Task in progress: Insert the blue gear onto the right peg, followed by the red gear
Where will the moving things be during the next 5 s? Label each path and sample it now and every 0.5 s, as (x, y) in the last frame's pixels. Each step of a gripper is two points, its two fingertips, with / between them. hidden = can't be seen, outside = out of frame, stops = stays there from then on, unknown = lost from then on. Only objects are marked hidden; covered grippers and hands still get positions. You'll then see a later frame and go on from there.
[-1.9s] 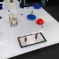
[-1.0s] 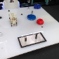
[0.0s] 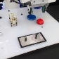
blue gear: (32, 17) (32, 17) (33, 17) (34, 16) (36, 15) (37, 14) (39, 14) (41, 16) (42, 23) (42, 31) (40, 34)
robot gripper: (30, 14)/(44, 12) (28, 19)/(40, 17) (29, 19)/(39, 18) (30, 19)/(39, 17) (31, 18)/(41, 16) (32, 17)/(42, 15) (34, 17)/(44, 15) (35, 19)/(47, 17) (36, 27)/(49, 24) (36, 35)/(49, 33) (34, 38)/(47, 35)

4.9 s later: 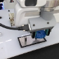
blue gear: (41, 34) (40, 34) (39, 34) (38, 34) (37, 37) (37, 38) (36, 38) stops
robot gripper: (34, 38)/(47, 35) (34, 38)/(47, 35) (32, 38)/(46, 35) (32, 38)/(44, 36) (31, 40)/(44, 38) (31, 42)/(44, 40) (30, 40)/(47, 37) (30, 33)/(48, 30) (32, 27)/(48, 24) (34, 22)/(49, 20) (37, 22)/(51, 19)

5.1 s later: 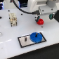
red gear: (40, 22) (40, 22) (40, 22) (42, 22) (44, 20) (45, 17) (43, 18) (43, 22) (42, 26) (41, 31) (40, 33)
robot gripper: (37, 22)/(51, 19) (36, 24)/(49, 22) (36, 25)/(49, 22) (38, 24)/(46, 23) (40, 23)/(47, 22) (41, 20)/(49, 19) (39, 21)/(48, 19) (38, 25)/(48, 24) (37, 30)/(47, 28) (37, 35)/(46, 33) (36, 37)/(46, 35)

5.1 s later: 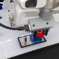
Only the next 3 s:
red gear: (40, 34) (40, 32) (39, 31) (37, 35) (37, 36) (37, 36) (37, 36)
robot gripper: (35, 37)/(45, 35) (35, 36)/(45, 34) (34, 35)/(44, 33) (33, 38)/(43, 36) (33, 39)/(42, 37) (33, 39)/(42, 37) (32, 40)/(43, 37)

